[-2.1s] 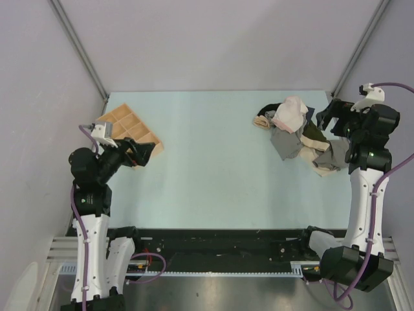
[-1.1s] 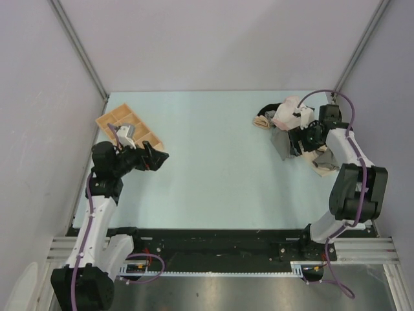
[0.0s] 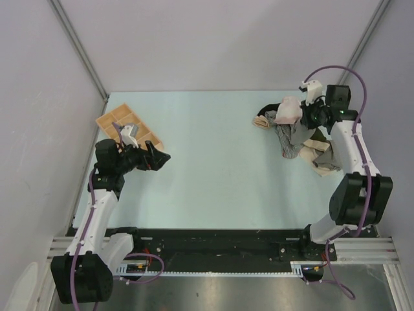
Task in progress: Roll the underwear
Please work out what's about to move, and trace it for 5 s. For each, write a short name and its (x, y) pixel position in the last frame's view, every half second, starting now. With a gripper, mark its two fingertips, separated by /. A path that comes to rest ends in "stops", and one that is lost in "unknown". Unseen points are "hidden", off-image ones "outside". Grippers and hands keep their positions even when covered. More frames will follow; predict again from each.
grey underwear: (298, 132) (262, 143) (228, 162) (232, 164) (235, 166) (235, 167) (234, 170) (232, 170) (230, 170) (227, 142) (228, 126)
robot's left gripper: (154, 154)/(169, 156) (155, 151)/(170, 155) (174, 161)/(188, 169) (225, 166)/(232, 180) (231, 172)/(238, 184) (233, 175)/(233, 176) (228, 178)/(228, 178) (232, 174)/(232, 174) (231, 173)/(231, 173) (225, 136)/(225, 136) (216, 112)/(216, 112)
robot's right gripper: (302, 122)/(302, 122) (256, 118)/(256, 118) (264, 162)/(268, 159) (257, 163)/(259, 156) (268, 161)/(271, 154) (259, 182)/(260, 174) (251, 177)/(251, 165) (253, 185)/(253, 171) (249, 184)/(249, 178) (244, 135)/(244, 135) (244, 115)/(244, 115)

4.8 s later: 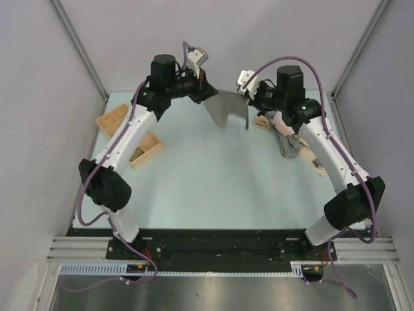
grey underwear: (226, 106) (233, 169) (237, 179) (237, 179) (234, 179) (226, 183) (225, 183) (225, 183) (225, 183) (225, 173) (226, 164)
robot's left gripper: (217, 92)/(217, 92) (217, 201)/(218, 201) (216, 165)/(224, 169) (207, 176)/(214, 178) (210, 184)/(210, 184) (189, 191)/(199, 190) (208, 139)/(219, 145) (211, 148)/(219, 154) (216, 152)/(219, 154) (216, 149)/(216, 149) (214, 132)/(214, 132)
robot's right gripper: (244, 96)/(244, 96) (253, 198)/(253, 196) (257, 177)/(259, 168) (252, 165)/(255, 157) (251, 165)/(255, 158) (247, 156)/(251, 148) (240, 154)/(242, 148) (239, 157)/(241, 153) (239, 156)/(240, 155) (239, 151)/(239, 151) (238, 133)/(238, 133)

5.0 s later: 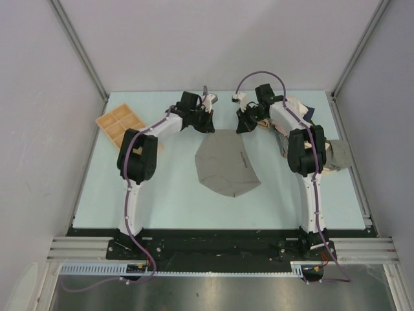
grey underwear: (226, 163) (227, 166) (227, 169) (227, 171) (227, 171) (227, 171) (227, 170) (228, 165) stops
robot's left gripper: (214, 131)/(214, 131) (212, 137)/(212, 137) (215, 147)/(220, 150) (217, 140)/(225, 145) (223, 147)/(228, 152) (227, 152)/(230, 155) (228, 152)/(228, 152) (227, 142)/(227, 143) (223, 142)/(229, 147) (222, 145)/(228, 151) (224, 145)/(228, 149)
robot's right gripper: (238, 132)/(238, 132) (240, 141)/(240, 141) (244, 147)/(244, 147) (248, 158)/(248, 158) (248, 158)/(248, 158) (248, 158)/(248, 158) (248, 158)/(248, 158) (245, 147)/(245, 147) (245, 149)/(245, 149) (247, 154)/(247, 154) (246, 154)/(246, 154)

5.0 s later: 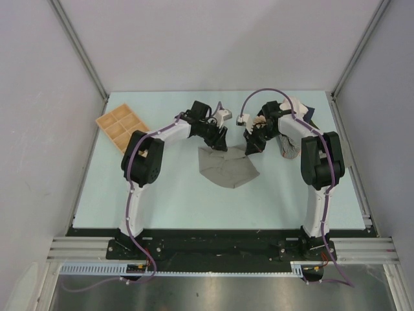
robot's left gripper: (224, 146)/(228, 150) (225, 148)/(225, 148) (225, 142)/(225, 142) (227, 160)/(227, 160) (232, 170)/(232, 170) (235, 177)/(235, 177) (236, 180)/(238, 182) (221, 158)/(230, 174) (216, 172)/(222, 190) (224, 180)/(228, 200) (232, 177)/(237, 191)
robot's right gripper: (246, 154)/(246, 154) (246, 154)/(246, 154) (247, 149)/(247, 149) (248, 149)/(248, 149) (252, 160)/(252, 160) (254, 165)/(254, 165) (257, 171)/(257, 169) (257, 174)/(254, 163) (253, 178)/(249, 170) (252, 178)/(251, 176) (252, 178)/(252, 178)

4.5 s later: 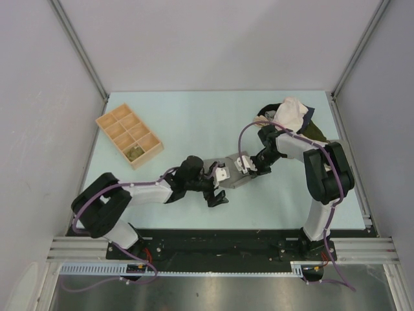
robot's left gripper: (225, 181)/(229, 200) (233, 176)/(237, 191) (236, 174)/(241, 188) (234, 176)/(240, 191) (235, 180)/(240, 192) (238, 184)/(240, 186) (237, 180)/(238, 180) (234, 162)/(234, 163) (226, 154)/(231, 159) (207, 157)/(217, 161) (205, 175)/(218, 172)
robot's right gripper: (252, 178)/(251, 177) (252, 178)/(252, 178) (254, 179)/(254, 179) (255, 179)/(255, 179) (255, 180)/(255, 180) (254, 180)/(254, 180) (254, 175)/(254, 175) (250, 161)/(250, 161) (249, 156)/(250, 153) (242, 152)/(243, 144) (240, 162)/(241, 156)

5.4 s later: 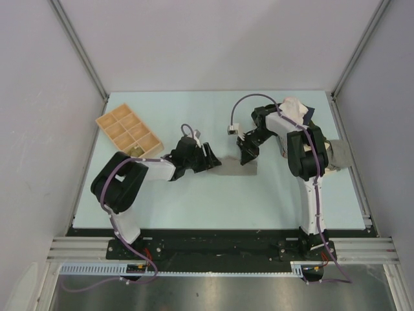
grey underwear: (231, 167) (229, 168) (228, 170) (228, 170) (228, 170) (228, 170) (226, 169) (229, 178) stops
robot's left gripper: (209, 167)/(220, 163) (206, 151)/(215, 150) (189, 135)/(204, 137) (183, 147)/(199, 153) (192, 166)/(206, 177) (209, 186)/(218, 205) (221, 196)/(227, 216) (233, 199)/(237, 216) (235, 194)/(241, 207) (236, 193)/(240, 202) (238, 192)/(240, 196)
robot's right gripper: (242, 164)/(242, 164) (238, 175)/(239, 174) (251, 162)/(254, 154) (246, 189)/(235, 178) (249, 191)/(241, 184) (246, 187)/(243, 184) (243, 185)/(243, 185) (241, 196)/(241, 196) (238, 196)/(238, 196) (238, 194)/(238, 194) (239, 193)/(239, 193)

